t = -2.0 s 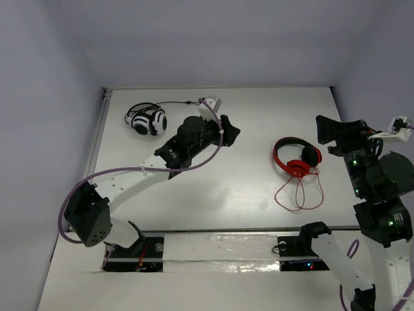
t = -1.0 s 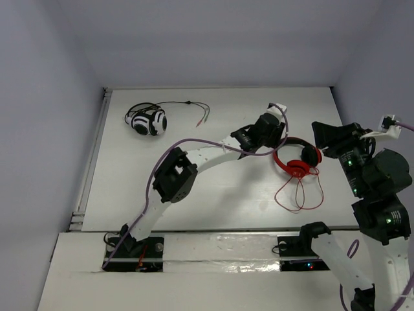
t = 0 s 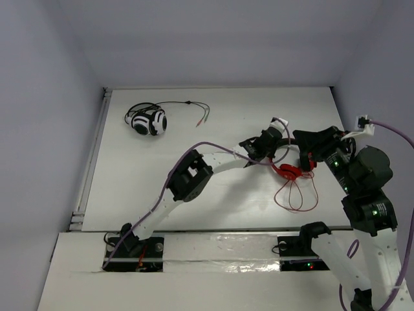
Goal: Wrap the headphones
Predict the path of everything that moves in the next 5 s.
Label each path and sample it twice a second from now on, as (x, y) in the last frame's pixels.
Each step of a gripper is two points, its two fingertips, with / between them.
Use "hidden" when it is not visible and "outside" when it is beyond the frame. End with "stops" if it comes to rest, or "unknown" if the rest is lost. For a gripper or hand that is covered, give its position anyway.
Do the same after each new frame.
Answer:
red headphones with cable: (293, 164) (286, 169) (282, 169) (281, 168) (281, 168) (281, 168) (277, 167) (238, 116) (238, 112) (245, 114) (250, 117)
robot's left gripper: (272, 148)/(272, 148) (254, 159)/(262, 162) (262, 148)/(271, 153) (258, 148)/(270, 154) (254, 144)/(266, 151) (258, 148)/(264, 152) (257, 149)/(258, 150) (212, 103)/(213, 103) (208, 92)/(209, 92) (216, 103)/(217, 103) (224, 100)/(225, 100)
robot's right gripper: (295, 129)/(304, 131) (292, 132)/(301, 134) (292, 133)/(301, 135) (292, 133)/(300, 135) (290, 134)/(299, 136) (290, 133)/(299, 135) (295, 134)/(295, 134) (282, 126)/(282, 126) (265, 129)/(266, 128) (271, 138)/(278, 132) (238, 151)/(247, 147)

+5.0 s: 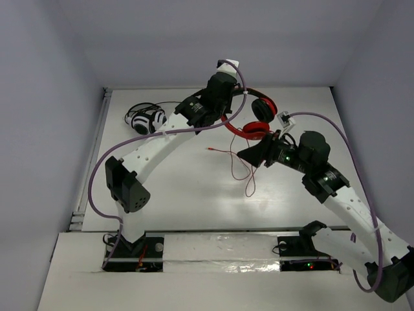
red headphones with cable: (250, 117) (239, 129) (227, 141) (221, 138) (225, 105) (227, 88) (228, 87) (229, 86) (220, 67) (208, 53) (206, 52)
robot's left gripper: (224, 100)/(225, 100) (222, 108)/(223, 108) (204, 136)/(204, 136) (195, 130)/(196, 130) (194, 88)/(195, 88) (195, 71)/(196, 71) (201, 76)/(202, 76) (195, 70)/(196, 70) (181, 51)/(182, 51) (168, 39)/(169, 39) (165, 40)/(167, 39)
robot's right gripper: (238, 151)/(247, 147) (241, 145)/(241, 145) (309, 95)/(309, 95) (347, 98)/(347, 98) (283, 126)/(296, 131) (275, 145)/(276, 145) (248, 143)/(264, 143) (239, 143)/(251, 143) (238, 154)/(249, 154) (239, 160)/(250, 160) (235, 160)/(248, 161)

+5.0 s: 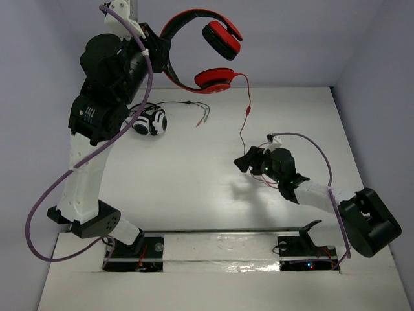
red headphones with cable: (206, 52) (207, 53) (211, 94) (221, 119) (229, 137) (230, 146) (231, 154) (230, 156) (230, 143) (228, 126) (227, 108)
robot's left gripper: (166, 40)/(167, 39) (168, 43)/(169, 43) (186, 92)/(187, 92) (193, 111)/(194, 111) (210, 134)/(210, 134) (205, 134)/(206, 134) (213, 137)/(214, 137) (215, 139)/(216, 140) (214, 121)/(214, 121) (211, 108)/(212, 108) (206, 90)/(207, 90)
robot's right gripper: (235, 160)/(247, 161) (242, 164)/(242, 164) (249, 158)/(249, 158) (216, 173)/(216, 173) (225, 155)/(225, 155) (253, 135)/(253, 135) (262, 128)/(262, 128) (267, 126)/(267, 126) (260, 129)/(260, 129) (241, 140)/(249, 139) (229, 148)/(239, 146)

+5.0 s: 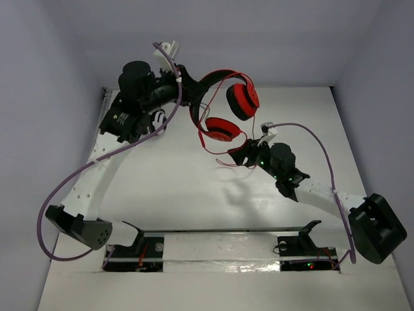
red headphones with cable: (227, 108) (224, 88) (222, 81) (217, 76) (207, 86) (220, 128) (224, 166) (228, 179) (226, 176) (232, 189) (234, 192)
robot's left gripper: (206, 87)/(207, 87) (200, 68)/(200, 68) (196, 63)/(196, 63) (188, 59)/(189, 59) (177, 78)/(178, 78) (194, 121)/(194, 121) (203, 150)/(204, 150) (211, 160)/(211, 160) (208, 155)/(209, 155) (218, 165)/(218, 166) (222, 167)/(223, 167)
robot's right gripper: (229, 149)/(239, 147) (228, 151)/(235, 150) (227, 159)/(232, 158) (233, 169)/(234, 169) (225, 189)/(225, 189) (227, 175)/(227, 175) (240, 169)/(240, 169) (243, 172)/(243, 172) (243, 197)/(243, 197) (264, 158)/(264, 158) (274, 150)/(274, 150)

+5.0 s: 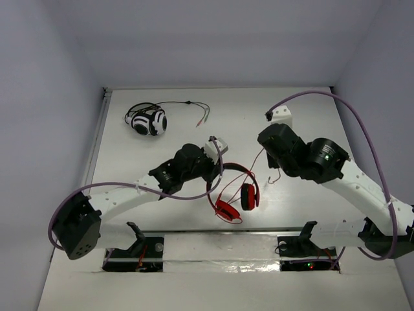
red headphones with cable: (234, 192) (236, 181) (237, 163) (236, 143) (236, 131) (234, 128) (233, 126) (232, 121) (231, 112) (228, 105) (227, 118)
robot's left gripper: (222, 167)/(222, 168) (225, 155)/(225, 155) (229, 135)/(229, 136) (223, 117)/(223, 118) (218, 108)/(218, 108) (216, 106)/(217, 106) (215, 108)/(216, 108) (214, 109)/(215, 109) (213, 105)/(214, 105) (202, 98)/(202, 98) (199, 120)/(200, 120)
robot's right gripper: (275, 150)/(275, 150) (274, 150)/(274, 150) (252, 150)/(259, 149) (241, 154)/(249, 153) (237, 161)/(240, 160) (235, 160)/(248, 159) (231, 150)/(240, 149) (233, 146)/(233, 146) (241, 159)/(241, 159) (229, 178)/(229, 178) (221, 176)/(221, 176)

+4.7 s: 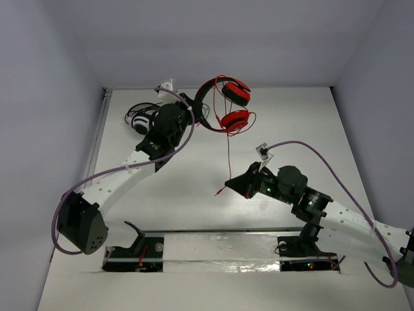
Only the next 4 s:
red headphones with cable: (225, 105) (228, 125) (231, 145) (233, 148) (235, 149) (236, 142) (236, 140) (234, 148) (234, 154)
robot's left gripper: (199, 102)/(200, 102) (204, 131)/(204, 131) (205, 144)/(206, 143) (206, 145)/(207, 145) (210, 144)/(211, 144) (205, 142)/(206, 142) (212, 138)/(213, 137) (200, 138)/(220, 137) (167, 115)/(189, 112)
robot's right gripper: (226, 182)/(226, 182) (220, 166)/(220, 166) (228, 145)/(228, 145) (226, 138)/(226, 138) (219, 140)/(224, 143) (230, 138)/(235, 141) (269, 152)/(269, 152) (285, 155)/(292, 160) (302, 143)/(315, 153)

